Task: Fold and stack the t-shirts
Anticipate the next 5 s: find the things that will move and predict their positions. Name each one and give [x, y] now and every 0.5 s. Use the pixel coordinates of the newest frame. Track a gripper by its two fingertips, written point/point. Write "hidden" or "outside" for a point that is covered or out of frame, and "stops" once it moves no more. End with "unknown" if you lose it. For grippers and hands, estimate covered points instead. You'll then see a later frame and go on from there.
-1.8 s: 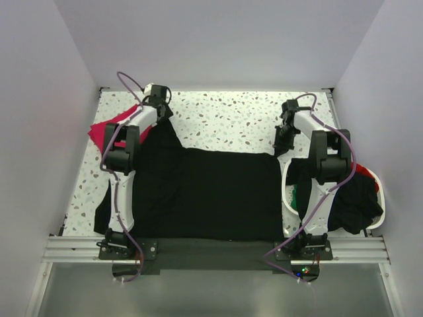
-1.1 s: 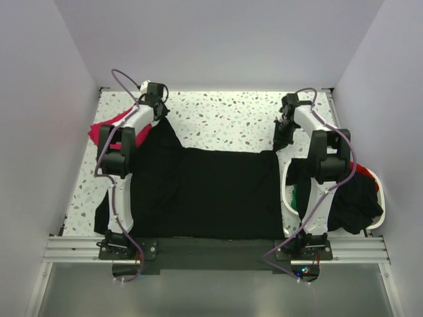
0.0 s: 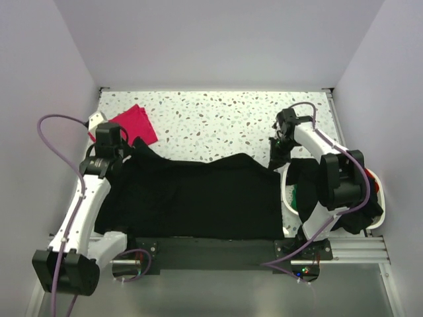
robot's left gripper: [125, 146]/[125, 146] [122, 171]/[122, 171] [119, 184]/[119, 184] [118, 188]/[119, 188] [118, 191]/[123, 187] [123, 183]/[133, 176] [124, 173]/[135, 166] [122, 161]/[130, 156] [126, 161]/[130, 158] [127, 160]/[127, 160] [109, 166]/[109, 166]
robot's right gripper: [269, 170]/[269, 170] [267, 184]/[267, 184] [271, 193]/[271, 193] [276, 195]/[276, 195] [270, 193]/[279, 194] [256, 188]/[267, 189] [251, 193]/[262, 193] [251, 192]/[261, 192] [251, 191]/[262, 192] [252, 190]/[262, 190] [251, 181]/[262, 181]

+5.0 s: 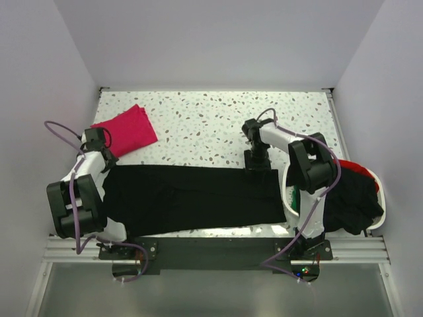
black t-shirt: [190, 197] [192, 186] [206, 174] [211, 171] stops
robot's left gripper: [109, 166]/[109, 166] [108, 168]/[120, 160] [120, 157]/[136, 149] [153, 171]/[168, 164] [163, 178]/[178, 170] [166, 176]/[179, 168] [167, 180]/[181, 172] stops
robot's right gripper: [251, 181]/[262, 181] [257, 162]/[267, 162] [269, 147]/[281, 147] [266, 133]/[277, 132] [223, 177]/[232, 175] [198, 187]/[205, 186] [194, 186]/[202, 185] [190, 185]/[198, 184] [191, 182]/[192, 182] [197, 185]/[197, 185] [205, 188]/[207, 187]

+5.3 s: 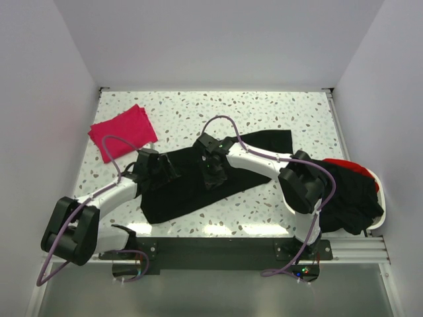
black t-shirt: [211, 171] [208, 172] [208, 172] [208, 173] [208, 173] [208, 173] [211, 172] [216, 168] [222, 161] [227, 161] [227, 162]
robot's left gripper: [165, 182]/[179, 174] [162, 184]/[176, 176] [161, 185]/[176, 177] [159, 186]/[174, 178] [157, 186]/[173, 178] [160, 170]/[176, 162] [169, 182]/[185, 173] [182, 166]/[198, 158] [194, 142]/[209, 136] [202, 125]/[217, 121] [198, 124]/[214, 118]
robot's right gripper: [207, 189]/[211, 188] [201, 191]/[207, 190] [204, 193]/[205, 192] [207, 195]/[207, 195] [207, 196]/[211, 196] [234, 160]/[242, 160] [247, 150]/[255, 151] [250, 158]/[258, 160] [244, 178]/[253, 179] [239, 191]/[248, 193] [237, 180]/[247, 181]

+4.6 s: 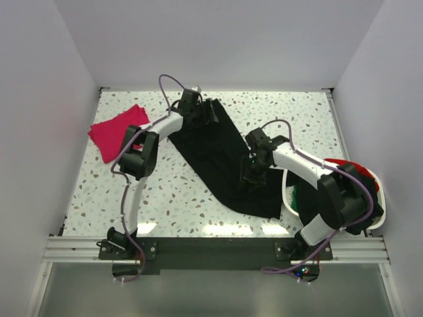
black t-shirt: [227, 162] [227, 162] [225, 161] [218, 160] [214, 159] stops
robot's left gripper: [202, 125]/[217, 120] [198, 126]/[214, 120] [200, 139]/[215, 131] [199, 125]/[213, 117] [203, 116]/[217, 110] [200, 111]/[216, 107] [180, 151]/[198, 147] [173, 186]/[191, 182] [175, 210]/[191, 207] [181, 220]/[190, 218] [183, 229]/[191, 227]
robot's right gripper: [239, 188]/[248, 190] [237, 180]/[247, 181] [235, 179]/[244, 180] [222, 178]/[230, 179] [211, 174]/[220, 175] [236, 192]/[246, 191] [247, 209]/[255, 209] [246, 213]/[247, 213] [244, 225]/[244, 225] [241, 229]/[241, 229] [240, 230]/[240, 230]

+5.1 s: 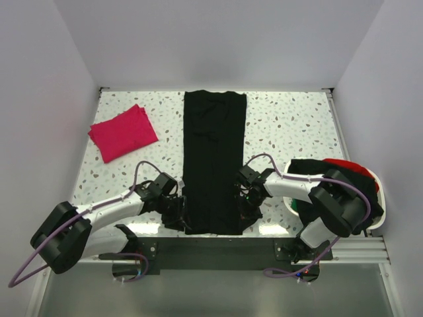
black t-shirt: [213, 162] [213, 162] [214, 163] [215, 157] [215, 150] [214, 143] [214, 139] stops
robot's left gripper: [184, 229]/[192, 227] [187, 230]/[187, 230] [186, 229]/[187, 229] [194, 204]/[194, 204] [192, 186]/[192, 186] [190, 163]/[190, 163] [192, 146]/[193, 146] [185, 138]/[200, 135] [176, 150]/[193, 146] [174, 173]/[190, 169] [175, 174]/[190, 170]
robot's right gripper: [240, 230]/[240, 230] [240, 231]/[240, 231] [244, 234]/[244, 234] [244, 217]/[244, 217] [242, 188]/[242, 188] [240, 162]/[241, 162] [241, 146]/[242, 146] [236, 135]/[244, 136] [241, 148]/[254, 149] [241, 181]/[251, 183] [240, 181]/[247, 182]

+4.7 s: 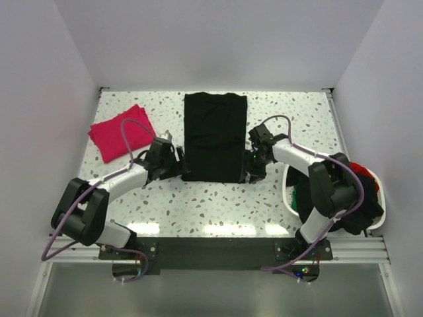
black t-shirt: [214, 138] [214, 138] [214, 138] [214, 138] [214, 138] [216, 138] [221, 140] [225, 157] [228, 161] [229, 159] [228, 156]
robot's left gripper: [174, 173]/[190, 169] [176, 175]/[190, 171] [179, 178]/[190, 175] [182, 179]/[189, 177] [187, 178]/[188, 178] [188, 178]/[188, 178] [190, 168]/[191, 168] [195, 183]/[196, 183] [201, 172]/[202, 172] [204, 154]/[205, 154] [199, 142]/[200, 141]
robot's right gripper: [240, 180]/[249, 182] [241, 182]/[246, 184] [242, 184]/[245, 184] [242, 184]/[245, 184] [243, 182]/[243, 182] [246, 182]/[247, 182] [254, 176]/[254, 176] [263, 189]/[263, 189] [267, 182]/[267, 182] [265, 155]/[265, 155] [261, 134]/[261, 134]

